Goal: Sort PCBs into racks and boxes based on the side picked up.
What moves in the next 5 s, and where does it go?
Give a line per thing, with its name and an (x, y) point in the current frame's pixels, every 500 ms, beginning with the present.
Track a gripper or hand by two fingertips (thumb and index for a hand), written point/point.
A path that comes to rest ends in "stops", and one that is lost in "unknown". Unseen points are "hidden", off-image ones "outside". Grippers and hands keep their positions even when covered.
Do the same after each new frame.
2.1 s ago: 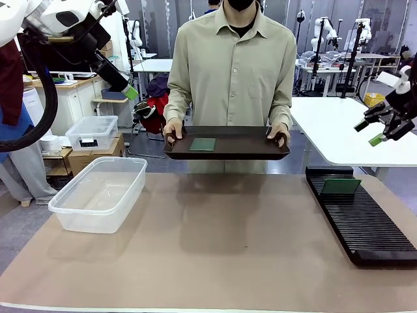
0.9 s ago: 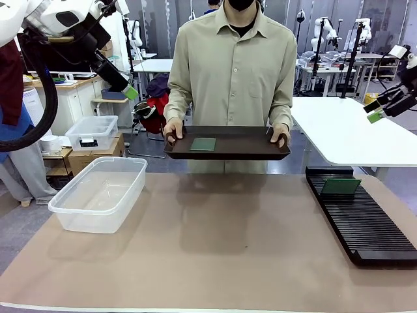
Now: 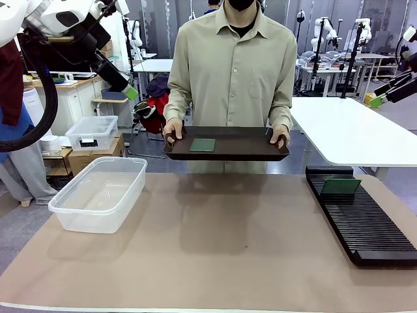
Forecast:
green circuit board: (203, 145) (202, 144) (197, 144) (195, 137) (197, 119) (164, 103) (160, 107) (163, 112) (167, 116) (169, 118) (170, 118)
dark brown tray: (227, 144) (226, 143) (222, 143) (220, 143) (224, 143) (225, 138) (225, 136) (231, 141) stops
hand on the left: (179, 138)/(171, 142) (179, 137)/(171, 142) (199, 139)/(177, 142) (208, 132)/(182, 136) (199, 113)/(184, 121) (167, 98)/(155, 102) (164, 101)/(150, 104) (170, 105)/(157, 107) (172, 108)/(159, 110) (174, 110)/(160, 111) (175, 111)/(160, 112)
hand on the right: (272, 142)/(280, 147) (272, 142)/(279, 147) (267, 139)/(274, 144) (266, 138)/(273, 143) (271, 138)/(279, 143) (270, 133)/(278, 138) (268, 132)/(275, 138) (276, 138)/(283, 145) (277, 141)/(284, 148) stops
robot's left gripper: (134, 97)/(121, 81) (134, 97)/(121, 81) (134, 97)/(121, 81) (134, 97)/(121, 81) (134, 97)/(121, 81) (134, 97)/(121, 81) (134, 97)/(121, 81) (134, 97)/(121, 81) (134, 97)/(121, 81) (135, 97)/(119, 88) (142, 95)/(125, 106)

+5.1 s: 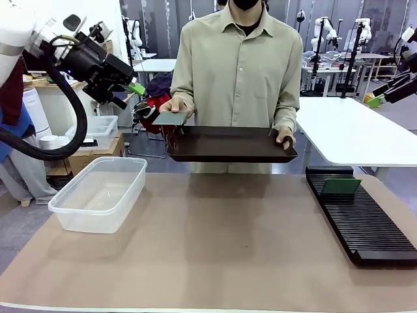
hand on the left: (175, 111)/(160, 112) (174, 111)/(160, 112) (173, 112)/(159, 113) (173, 112)/(159, 113) (173, 112)/(158, 113) (172, 111)/(158, 112) (171, 111)/(157, 112) (170, 109)/(157, 108) (170, 108)/(156, 106) (170, 108)/(156, 106) (166, 106)/(159, 108)
robot's left gripper: (144, 95)/(127, 108) (145, 98)/(128, 110) (145, 96)/(128, 110) (144, 94)/(134, 119) (157, 104)/(152, 131) (163, 99)/(160, 127) (169, 114)/(168, 120) (167, 115)/(166, 120) stops

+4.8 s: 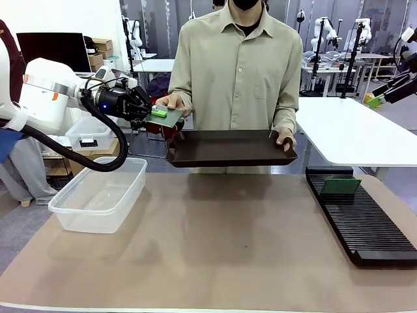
green circuit board: (164, 117) (164, 116) (164, 116) (164, 116) (159, 119) (143, 127) (117, 145) (113, 165) (115, 182) (117, 190) (117, 192)
dark brown tray: (231, 149) (229, 148) (224, 146) (222, 145) (226, 145) stops
hand on the left: (171, 108)/(156, 106) (160, 102)/(163, 111) (163, 126)/(159, 131) (166, 145)/(156, 147) (171, 144)/(161, 147) (174, 143)/(164, 146) stops
hand on the right: (278, 143)/(285, 150) (277, 143)/(283, 149) (271, 140)/(277, 147) (268, 138)/(274, 145) (274, 138)/(279, 147) (277, 139)/(282, 149) stops
robot's left gripper: (167, 117)/(167, 118) (167, 117)/(167, 118) (167, 117)/(167, 118) (167, 117)/(167, 118) (167, 118)/(167, 118) (147, 126)/(146, 127) (117, 145)/(116, 145) (112, 166)/(112, 167) (117, 183)/(116, 184) (119, 194)/(119, 195) (118, 196)/(118, 196)

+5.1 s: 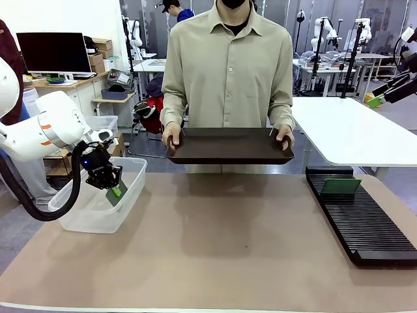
green circuit board: (117, 192) (116, 197) (115, 201) (114, 205) stops
robot's left gripper: (119, 196)/(118, 196) (124, 193)/(111, 197) (125, 185)/(107, 191) (127, 180)/(105, 186) (127, 180)/(105, 186) (127, 180)/(105, 186) (120, 175)/(100, 178) (107, 148)/(95, 147) (107, 120)/(104, 114) (110, 116)/(110, 110) (109, 115)/(110, 109)

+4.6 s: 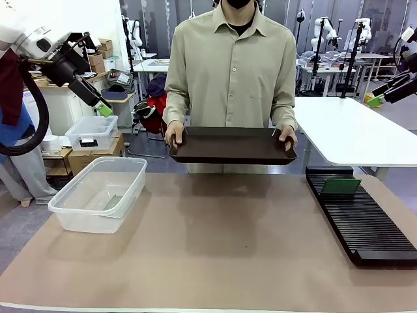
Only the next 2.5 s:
robot's left gripper: (109, 116)/(110, 110) (110, 114)/(110, 108) (115, 99)/(113, 95) (114, 92)/(112, 88) stops

